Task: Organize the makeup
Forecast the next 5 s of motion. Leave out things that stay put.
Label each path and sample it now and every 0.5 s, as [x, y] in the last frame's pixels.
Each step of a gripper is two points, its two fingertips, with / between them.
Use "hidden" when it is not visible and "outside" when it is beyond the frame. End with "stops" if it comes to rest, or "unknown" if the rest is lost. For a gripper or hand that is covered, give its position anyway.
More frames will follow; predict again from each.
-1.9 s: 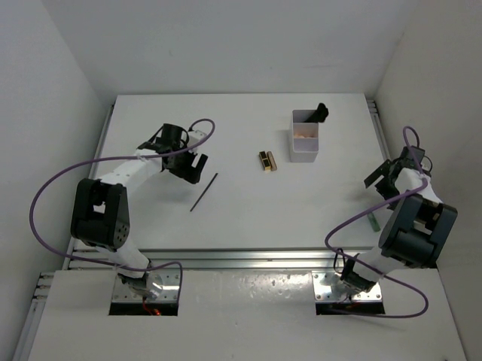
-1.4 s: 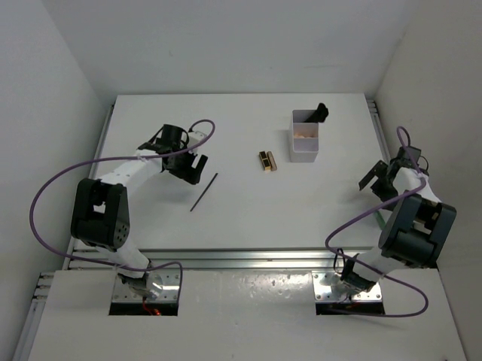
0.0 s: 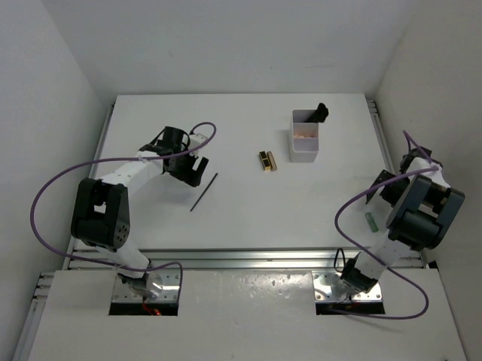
green tube: [371, 222] [373, 222] [375, 221] [369, 221] [363, 201] [325, 152] [301, 141] [298, 146] hidden [299, 147] [299, 147]
robot's right gripper: [368, 204]/[391, 219] [364, 213]/[388, 223] [363, 214]/[385, 221] [369, 219]/[373, 220] [365, 195]/[369, 195] [321, 134]/[325, 134] [300, 133]/[303, 133] [300, 138]/[303, 137] [290, 143]/[307, 139] [339, 159]/[351, 163] [376, 191]/[395, 211]

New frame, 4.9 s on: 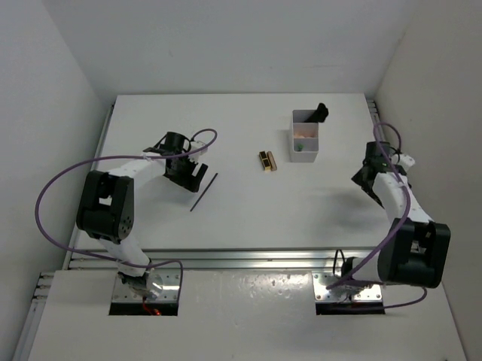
robot's left gripper: [181, 181]/[198, 190] [181, 180]/[198, 189] [181, 180]/[198, 189] [181, 180]/[198, 189] [181, 180]/[198, 189] [179, 181]/[196, 191] [180, 174]/[197, 184] [181, 175]/[198, 185] [181, 176]/[197, 187] [180, 176]/[196, 187] [175, 173]/[190, 187]
robot's right gripper: [364, 185]/[385, 204] [383, 196]/[400, 217] [361, 182]/[383, 198] [352, 177]/[374, 192] [364, 179]/[385, 196] [392, 199]/[408, 220] [398, 203]/[412, 224] [397, 198]/[417, 217] [406, 197]/[423, 219] [401, 200]/[418, 221] [406, 201]/[421, 223]

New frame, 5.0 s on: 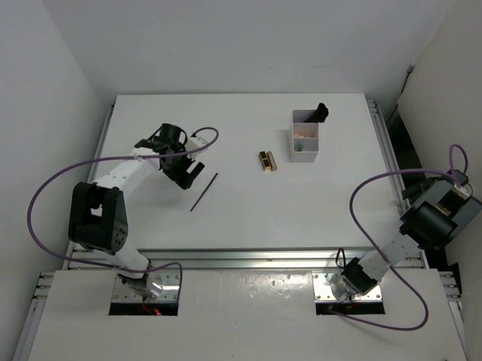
green tube: hidden hidden hidden hidden hidden hidden [409, 206] [409, 206] [409, 205] [413, 197] hidden
robot's right gripper: [406, 201]/[420, 223] [407, 204]/[419, 227] [408, 206]/[418, 229] [407, 207]/[416, 229] [407, 208]/[414, 225] [406, 205]/[412, 221] [406, 205]/[412, 221] [406, 205]/[412, 221] [407, 204]/[414, 220] [411, 192]/[420, 208] [398, 179]/[410, 193]

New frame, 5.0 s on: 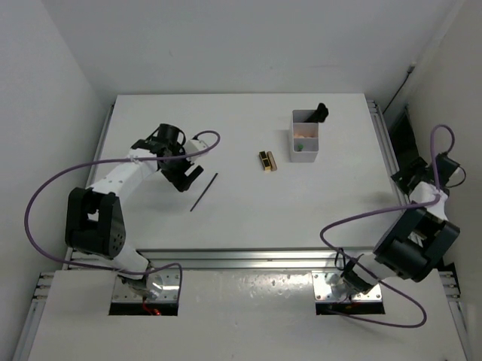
robot's left gripper: [175, 173]/[189, 188] [170, 183]/[184, 199] [165, 187]/[180, 201] stops
robot's right gripper: [395, 177]/[408, 191] [348, 140]/[366, 143] [312, 132]/[328, 124] [304, 144]/[317, 133] [304, 148]/[317, 137] [303, 148]/[317, 136] [301, 149]/[318, 134] [298, 145]/[315, 131] [304, 145]/[323, 134] [315, 138]/[334, 130] [300, 141]/[319, 132]

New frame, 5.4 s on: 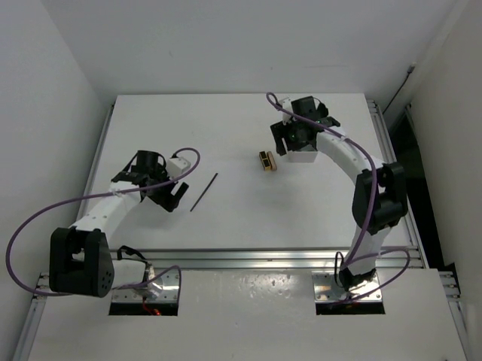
black and gold lipstick: [264, 161] [264, 161] [264, 161] [264, 161] [266, 164] [262, 168] hidden [310, 129] [311, 139] [310, 146] hidden
rose gold tube: [272, 160] [272, 160] [272, 160] [272, 160] [274, 161] [280, 160] [286, 157] stops
robot's right gripper: [278, 151]/[293, 144] [262, 154]/[270, 151] [261, 158]/[270, 153] [257, 161]/[264, 156] [261, 167]/[268, 163] [260, 170]/[264, 167] [274, 133]/[279, 131] [308, 133]/[313, 132] [309, 140]/[314, 140] [305, 145]/[315, 144] [287, 131]/[302, 127]

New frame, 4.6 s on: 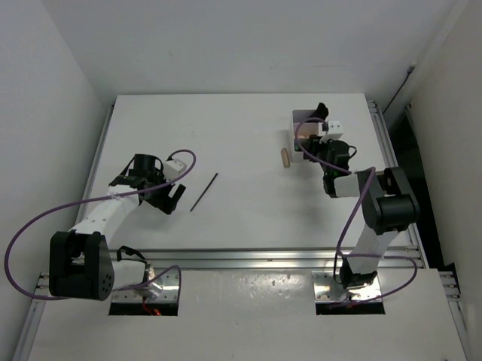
rose gold tube: [285, 157] [286, 157] [285, 157] [285, 157] [284, 158] [276, 157] hidden [303, 141] hidden hidden hidden
robot's left gripper: [158, 196]/[175, 208] [158, 196]/[175, 208] [158, 196]/[176, 208] [158, 197]/[175, 209] [158, 196]/[175, 209] [158, 196]/[175, 209] [166, 182]/[181, 196] [192, 178]/[205, 192] [197, 182]/[211, 195] [197, 185]/[210, 196] [196, 187]/[209, 198]
robot's right gripper: [305, 143]/[316, 142] [281, 131]/[293, 127] [280, 162]/[292, 158] [280, 162]/[292, 157] [280, 165]/[287, 163] [280, 166]/[283, 165] [302, 131]/[305, 128] [316, 141]/[317, 138] [316, 150]/[317, 146] [315, 152]/[316, 148] [316, 146]/[316, 142]

